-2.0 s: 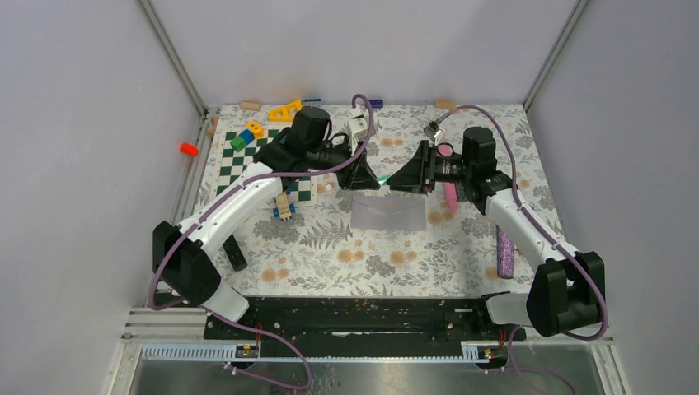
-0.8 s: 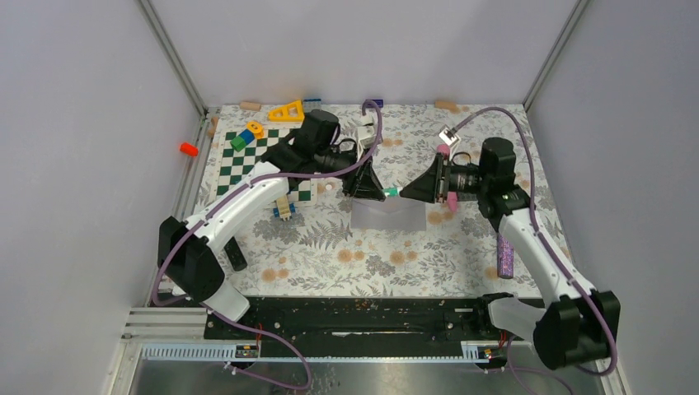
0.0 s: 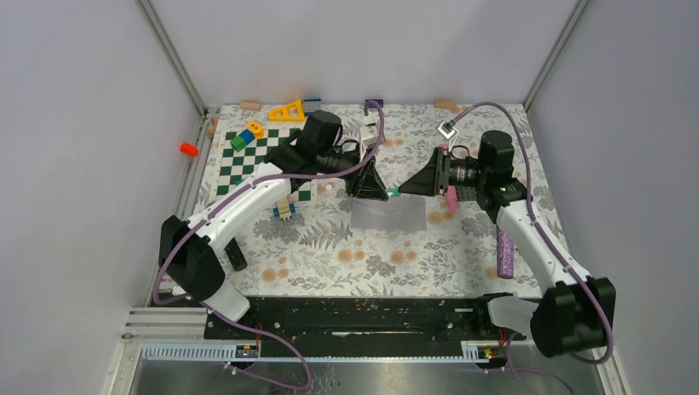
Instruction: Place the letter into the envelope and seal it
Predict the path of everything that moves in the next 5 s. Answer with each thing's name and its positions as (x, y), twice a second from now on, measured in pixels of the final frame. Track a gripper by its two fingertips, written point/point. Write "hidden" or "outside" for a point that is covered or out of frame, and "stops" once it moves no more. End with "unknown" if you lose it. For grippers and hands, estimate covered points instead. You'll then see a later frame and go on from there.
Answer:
green and white glue stick: (392, 192) (390, 189) (390, 190) (396, 200) (398, 204) (396, 202) (395, 201) (397, 203) (401, 206) stops
robot's left gripper: (387, 192)/(388, 196) (384, 190)/(385, 194) (384, 190)/(385, 195) (392, 203)/(392, 207) (391, 204)/(391, 208) (389, 202)/(389, 206) (388, 202)/(389, 206) (389, 202)/(389, 206) (397, 208)/(397, 211) stops
robot's right gripper: (398, 188)/(400, 187) (398, 187)/(399, 193) (399, 191)/(399, 192) (406, 210)/(409, 198) (405, 200)/(409, 195) (405, 195)/(406, 199) (404, 197)/(406, 201) (405, 197)/(405, 199) (411, 210)/(414, 196) (406, 198)/(410, 198) (407, 200)/(409, 202)

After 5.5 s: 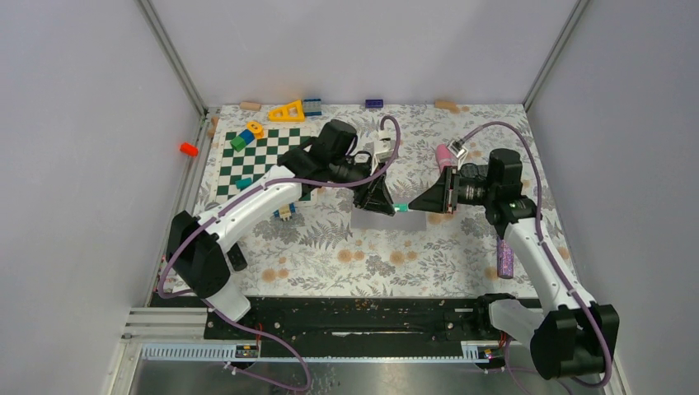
robot's right gripper: (409, 205)/(410, 204) (410, 215)/(414, 195) (406, 202)/(411, 204) (406, 199)/(408, 203) (405, 194)/(405, 197) (407, 201)/(408, 201) (408, 219)/(410, 204) (407, 200)/(408, 202) stops

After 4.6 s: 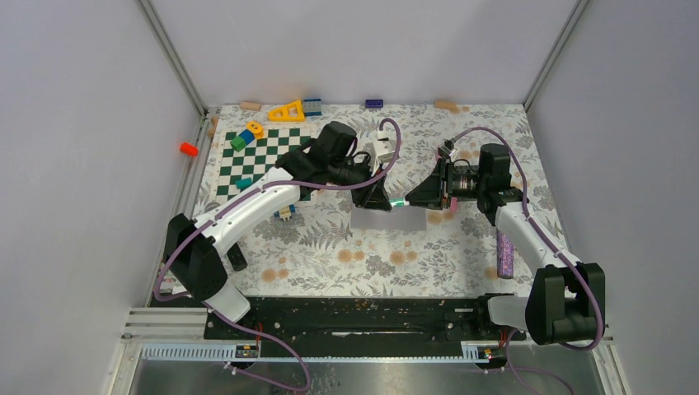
green and white glue stick: (399, 203) (401, 206) (406, 213) (399, 202) (398, 200) (399, 201) (401, 202) (404, 209) (409, 215) (403, 205) (401, 202)
robot's left gripper: (390, 203)/(392, 207) (394, 209)/(395, 212) (402, 214)/(402, 217) (392, 202)/(393, 207) (390, 201)/(391, 206) (391, 201)/(392, 205) (391, 201)/(392, 205) (396, 210)/(396, 214) (402, 217)/(403, 220) (397, 205)/(398, 209) (396, 203)/(397, 207)
robot's right gripper: (406, 197)/(406, 201) (410, 204)/(410, 203) (413, 211)/(415, 196) (408, 198)/(409, 202) (407, 195)/(408, 201) (406, 192)/(407, 196) (406, 192)/(407, 196) (407, 198)/(407, 198) (408, 203)/(410, 197) (408, 207)/(410, 207) (406, 201)/(408, 203)

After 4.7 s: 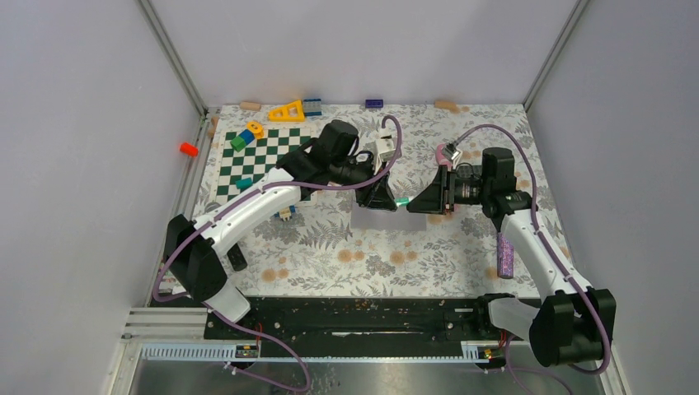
green and white glue stick: (402, 202) (401, 203) (402, 203) (403, 205) (410, 215) (405, 210) (401, 204) (401, 203) (401, 203) (401, 203) (405, 211)
robot's left gripper: (396, 203)/(397, 207) (396, 203)/(397, 207) (396, 203)/(397, 207) (396, 203)/(397, 208) (405, 220)/(404, 223) (399, 213)/(400, 217) (392, 205)/(393, 209) (393, 203)/(395, 207) (393, 204)/(394, 208) (393, 202)/(395, 207) (398, 212)/(399, 216)
robot's right gripper: (407, 206)/(409, 208) (407, 199)/(408, 201) (409, 199)/(410, 200) (410, 199)/(411, 200) (412, 225)/(411, 211) (411, 210)/(410, 200) (414, 190)/(414, 196) (412, 191)/(412, 197) (408, 195)/(408, 199) (407, 197)/(407, 200) (410, 205)/(410, 204)

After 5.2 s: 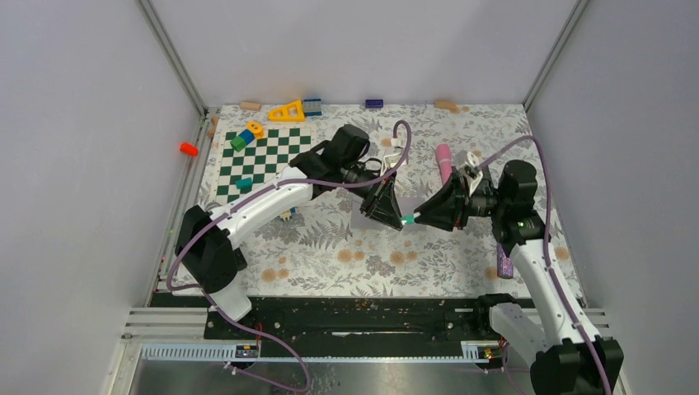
green and white glue stick: (410, 218) (412, 215) (409, 216) (404, 216) (401, 212) (401, 212) (401, 213) (401, 213) (402, 206) (405, 185) (407, 164)
small white cap: hidden hidden hidden (329, 187) (329, 187) hidden hidden hidden hidden hidden (362, 145)
robot's left gripper: (404, 223)/(403, 227) (405, 220)/(405, 223) (403, 221)/(403, 224) (371, 175)/(380, 196) (335, 170)/(354, 189) (328, 179)/(343, 193) (324, 180)/(336, 190) (326, 182)/(333, 189) (327, 184)/(331, 188) (337, 181)/(340, 183) (357, 143)/(359, 144)
robot's right gripper: (414, 219)/(413, 211) (411, 220)/(411, 210) (409, 220)/(410, 215) (409, 217)/(410, 213) (409, 211)/(411, 207) (409, 211)/(411, 208) (409, 212)/(410, 208) (409, 212)/(410, 209) (409, 213)/(410, 209) (409, 210)/(410, 206) (416, 165)/(418, 163)

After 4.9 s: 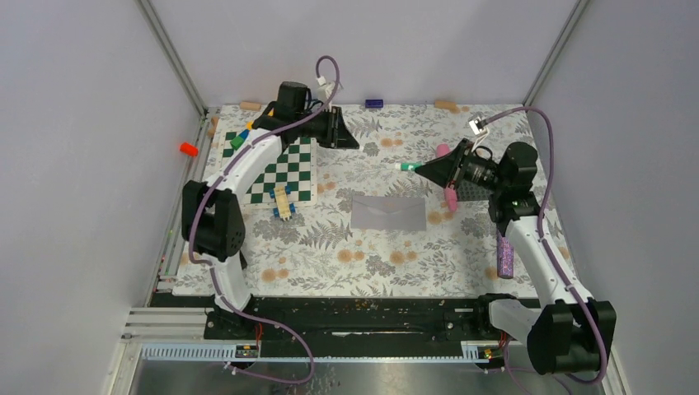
green and white glue stick: (407, 167) (410, 151) (408, 150) (403, 154) (402, 154) (402, 155) (400, 157) (400, 161) (400, 168) (405, 159) (402, 165)
small white cap: (360, 147) (369, 137) (376, 140) (382, 145) (385, 148) (388, 151) (390, 154) (393, 155) (401, 158) (406, 149) (401, 156)
robot's left gripper: (356, 145)/(358, 145) (364, 130)/(364, 129) (377, 140)/(377, 140) (381, 145)/(381, 145) (383, 148)/(383, 148) (385, 150)/(385, 149) (387, 153)/(387, 152) (389, 148)/(389, 148) (402, 153)/(403, 154) (405, 167)/(405, 169) (402, 171)/(404, 173)
robot's right gripper: (416, 169)/(418, 167) (419, 150)/(419, 149) (418, 151)/(418, 151) (411, 156)/(411, 156) (411, 156)/(411, 156) (410, 157)/(411, 157) (407, 160)/(407, 160) (403, 163)/(404, 163) (394, 181)/(394, 180) (397, 174)/(398, 173) (393, 181)/(394, 179)

